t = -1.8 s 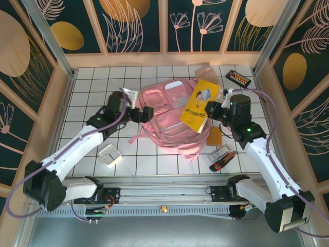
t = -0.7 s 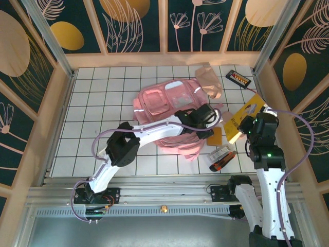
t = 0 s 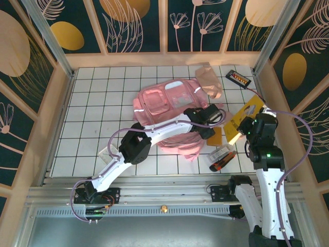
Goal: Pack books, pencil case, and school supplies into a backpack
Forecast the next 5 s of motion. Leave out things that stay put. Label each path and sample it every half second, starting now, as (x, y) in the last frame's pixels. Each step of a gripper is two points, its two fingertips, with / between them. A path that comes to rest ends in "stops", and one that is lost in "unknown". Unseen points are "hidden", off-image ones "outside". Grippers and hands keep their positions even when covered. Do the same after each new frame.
yellow book: (245, 118) (243, 120) (223, 124) (207, 125) hidden hidden hidden hidden hidden hidden hidden
robot's left gripper: (206, 125)/(211, 132) (209, 126)/(209, 126) (209, 112)/(209, 112) (209, 107)/(209, 107) (208, 103)/(208, 103) (202, 99)/(202, 99) (201, 96)/(201, 96) (202, 94)/(202, 94) (192, 90)/(209, 99) (140, 109)/(156, 117) (124, 114)/(138, 108)
robot's right gripper: (248, 120)/(250, 121) (246, 121)/(248, 121) (230, 122)/(231, 123) (214, 125)/(215, 126) (198, 118)/(198, 119) (186, 107)/(187, 108) (186, 105)/(192, 112) (200, 108)/(207, 116) (211, 122)/(221, 130) (198, 135)/(208, 143) (195, 137)/(205, 144)

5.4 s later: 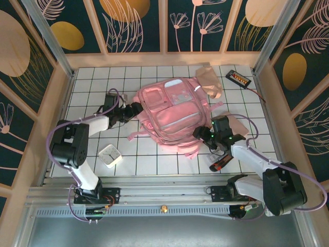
pink backpack: (173, 115) (165, 110) (156, 105) (153, 101) (154, 100) stops
robot's left gripper: (135, 114)/(143, 108) (137, 114)/(137, 114) (132, 119)/(132, 119) (135, 115)/(135, 115) (136, 112)/(136, 112) stops
robot's right gripper: (195, 134)/(204, 139) (197, 126)/(200, 127) (186, 92)/(195, 94) (166, 125)/(176, 123) (144, 134)/(153, 132) (139, 126)/(147, 124) (138, 125)/(147, 123) (141, 122)/(149, 121) (144, 120)/(152, 119) (152, 120)/(153, 119) (152, 121)/(152, 121)

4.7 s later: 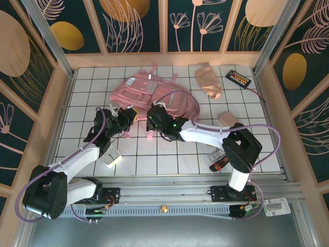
pink backpack: (155, 98) (155, 98) (156, 101) (155, 103) (155, 104) (155, 105) (155, 105) (153, 105) (151, 106) (153, 107) (155, 108)
robot's left gripper: (137, 110)/(137, 110) (137, 112)/(137, 112) (137, 113)/(137, 113) (137, 114)/(137, 114) (127, 112)/(131, 104) (148, 135)/(152, 127) (154, 133)/(155, 131) (150, 129)/(150, 129) (142, 129)/(142, 129) (140, 129)/(140, 129) (124, 114)/(131, 104)
robot's right gripper: (152, 119)/(153, 119) (155, 123)/(155, 123) (176, 128)/(176, 128) (183, 135)/(183, 135) (164, 139)/(164, 139) (160, 140)/(160, 140) (160, 141)/(160, 141) (169, 136)/(169, 136) (184, 129)/(184, 129) (186, 126)/(186, 126) (164, 143)/(165, 143)

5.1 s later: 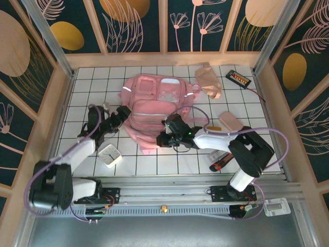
robot's left gripper: (124, 120)/(130, 110) (134, 140)/(139, 129) (139, 137)/(141, 133) (141, 133)/(141, 133) (138, 132)/(138, 132) (137, 131)/(137, 131) (130, 134)/(136, 124) (125, 112)/(138, 105) (139, 105)/(155, 114) (129, 107)/(145, 116) (123, 109)/(140, 115)
robot's right gripper: (158, 142)/(158, 142) (151, 142)/(151, 142) (151, 142)/(151, 142) (167, 135)/(167, 135) (189, 124)/(190, 124) (192, 121)/(192, 121) (197, 115)/(203, 116) (199, 110)/(207, 112) (182, 111)/(190, 113) (171, 113)/(179, 114) (172, 116)/(182, 117)

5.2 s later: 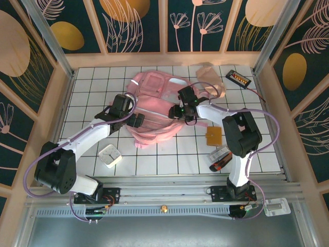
pink backpack: (160, 106) (159, 105) (160, 107) (162, 108) (165, 108) (168, 107) (168, 107) (168, 107) (171, 107) (171, 109) (171, 111)
robot's left gripper: (124, 110)/(140, 116) (123, 110)/(140, 116) (123, 113)/(139, 116) (125, 111)/(141, 113) (131, 111)/(144, 111) (136, 101)/(147, 100) (138, 100)/(149, 99) (141, 99)/(150, 98) (149, 98)/(150, 98) stops
robot's right gripper: (172, 117)/(181, 117) (175, 113)/(176, 113) (179, 109)/(179, 109) (179, 108)/(179, 108) (189, 105)/(189, 105) (189, 106)/(189, 106) (190, 104)/(194, 106) (191, 101)/(195, 104) (190, 99)/(195, 101) (175, 111)/(184, 115) (171, 126)/(177, 133)

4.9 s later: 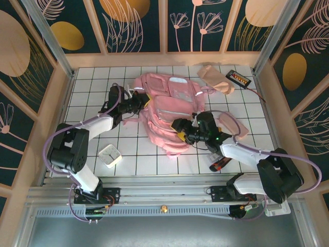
pink backpack: (171, 110) (170, 114) (169, 116) (168, 115) (168, 115) (168, 115) (168, 115) (169, 116) (169, 116) (168, 116) (164, 116)
robot's left gripper: (151, 97)/(151, 97) (151, 102)/(151, 102) (138, 106)/(146, 106) (152, 131)/(158, 135) (157, 128)/(164, 132) (162, 131)/(164, 131) (162, 132)/(162, 132) (147, 126)/(147, 126) (139, 120)/(139, 120) (118, 112)/(134, 115) (139, 106)/(154, 120)
robot's right gripper: (172, 126)/(178, 133) (179, 124)/(181, 128) (181, 117)/(181, 117) (179, 110)/(179, 111) (179, 110)/(179, 110) (179, 109)/(179, 110) (179, 110)/(180, 110) (182, 111)/(182, 112) (181, 112)/(181, 113) (180, 108)/(180, 108) (168, 103)/(169, 103)

